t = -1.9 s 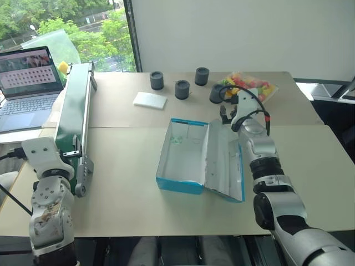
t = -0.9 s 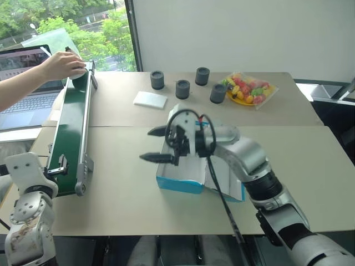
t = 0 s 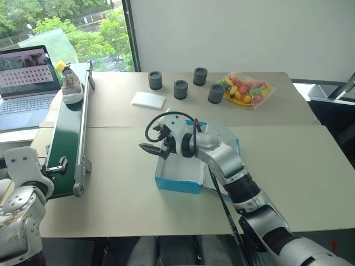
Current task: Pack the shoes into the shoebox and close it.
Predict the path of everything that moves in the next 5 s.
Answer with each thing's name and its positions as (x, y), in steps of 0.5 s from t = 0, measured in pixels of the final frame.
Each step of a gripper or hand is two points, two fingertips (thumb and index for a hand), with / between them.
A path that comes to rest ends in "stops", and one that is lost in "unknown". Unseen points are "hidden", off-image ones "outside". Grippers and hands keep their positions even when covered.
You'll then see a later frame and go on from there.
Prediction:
grey shoe with white sole: (72, 87) (68, 101) (65, 118) (62, 137) (62, 145) (59, 147) (57, 148) (57, 115) (118, 112) (140, 111) (147, 111)
grey shoe with white sole: hidden hidden hidden hidden (2, 111) (20, 118) (30, 120) (24, 123) (26, 122) (28, 120) (27, 119)
left gripper: (33, 158)/(64, 157) (38, 160)/(70, 162) (40, 160)/(72, 163) (41, 161)/(72, 165) (47, 163)/(70, 166) (54, 158)/(70, 162) (56, 155)/(70, 159) (61, 123)/(75, 128) (116, 126)/(129, 131) (136, 126)/(148, 131) (142, 127)/(155, 132)
right gripper: (139, 145)/(153, 129) (139, 144)/(154, 127) (141, 143)/(155, 126) (140, 143)/(155, 126) (140, 142)/(156, 125) (142, 139)/(157, 123) (142, 139)/(158, 123) (143, 136)/(159, 121) (149, 97)/(161, 107) (142, 100)/(154, 114) (138, 99)/(149, 111)
human hand: outside outside outside outside (2, 118)/(6, 123) (14, 126)/(27, 125) (15, 121)/(33, 121) (14, 125)/(31, 128) (12, 129)/(27, 128) (12, 127)/(27, 124) (15, 126)/(30, 124)

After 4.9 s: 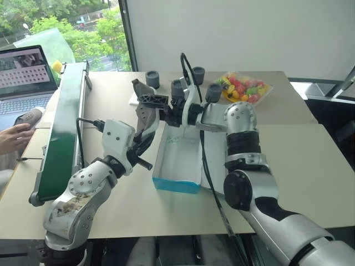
grey shoe with white sole: (147, 111) (145, 110) (159, 102) (183, 120) (192, 139) (192, 145) (192, 151) stops
grey shoe with white sole: (28, 119) (26, 120) (28, 118) (30, 112) (25, 112) (20, 117) (14, 122) (20, 121) (24, 120) (26, 119) (12, 105)
left gripper: (142, 127)/(155, 132) (142, 127)/(154, 132) (137, 129)/(153, 137) (132, 141)/(148, 152) (131, 147)/(144, 161) (131, 146)/(143, 162) (131, 145)/(141, 163) (101, 148)/(118, 159) (64, 152)/(89, 156) (35, 155)/(66, 152) (39, 151)/(69, 149)
right gripper: (138, 99)/(150, 111) (142, 103)/(147, 109) (158, 96)/(161, 100) (182, 113)/(185, 116) (190, 127)/(192, 131) (187, 128)/(189, 131) (184, 128)/(186, 132) (166, 132)/(171, 128) (147, 145)/(156, 131) (133, 154)/(144, 132) (135, 150)/(148, 130)
human hand: (13, 127)/(30, 125) (20, 119)/(29, 121) (22, 114)/(34, 114) (19, 111)/(32, 115) (14, 113)/(25, 121) (8, 120)/(19, 126) (3, 126)/(13, 131) (12, 121)/(23, 127) (22, 116)/(32, 122) (25, 116)/(35, 120) (7, 112)/(17, 117)

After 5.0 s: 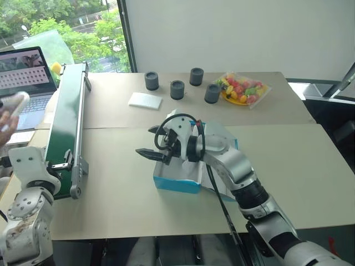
grey shoe with white sole: (12, 105) (70, 64) (69, 76) (69, 89) (66, 103) (63, 119) (60, 136) (56, 152) (55, 131) (123, 112) (147, 106)
left gripper: (39, 151)/(69, 149) (49, 151)/(79, 149) (53, 150)/(82, 148) (49, 151)/(79, 149) (47, 147)/(77, 148) (45, 145)/(75, 148) (47, 149)/(76, 152) (52, 158)/(72, 159) (56, 141)/(72, 142) (119, 127)/(133, 129) (142, 120)/(156, 124)
right gripper: (135, 150)/(148, 130) (136, 151)/(149, 130) (137, 150)/(150, 130) (138, 148)/(151, 128) (138, 147)/(151, 128) (138, 147)/(151, 127) (138, 147)/(152, 127) (139, 144)/(153, 125) (138, 136)/(154, 120) (151, 115)/(161, 123) (153, 107)/(162, 122)
human hand: (7, 112)/(17, 117) (70, 64)/(78, 70) (77, 76)/(84, 84) outside outside outside outside outside outside outside outside

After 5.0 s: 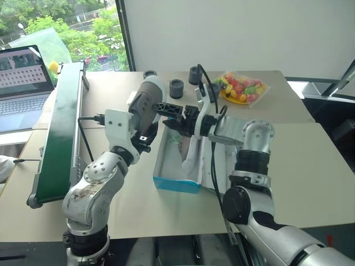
grey shoe with white sole: (148, 105) (150, 104) (153, 103) (164, 106) (176, 111) (180, 143) (174, 155) stops
left gripper: (143, 119)/(157, 124) (146, 118)/(159, 123) (148, 117)/(162, 123) (137, 133)/(153, 147) (124, 151)/(142, 173) (129, 149)/(143, 173) (130, 146)/(144, 171) (130, 144)/(144, 169) (131, 143)/(145, 167) (134, 141)/(147, 166) (137, 141)/(149, 166)
right gripper: (153, 107)/(162, 121) (152, 108)/(159, 118) (152, 110)/(155, 114) (165, 111)/(167, 114) (178, 112)/(181, 116) (183, 141)/(185, 144) (175, 154)/(177, 157) (183, 165)/(185, 164) (193, 176)/(197, 170) (206, 197)/(208, 190) (212, 195)/(214, 190)

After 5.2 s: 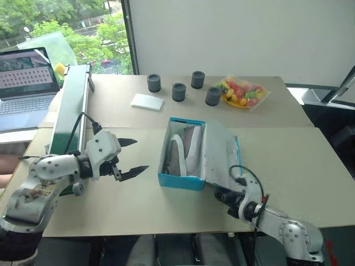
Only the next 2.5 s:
grey shoe with white sole: (192, 150) (186, 147) (180, 144) hidden hidden hidden
blue shoebox with hinged lid: (200, 156) (198, 145) (194, 135) (179, 146) (178, 148) (177, 149)
left gripper: (138, 141)/(149, 166) (141, 140)/(152, 165) (143, 140)/(155, 165) (133, 138)/(146, 162) (124, 144)/(139, 167) (122, 147)/(139, 171)
right gripper: (214, 194)/(216, 190) (232, 165)/(235, 162) (240, 127)/(244, 125) (165, 137)/(167, 139) (153, 142)/(156, 146) (151, 139)/(157, 147)

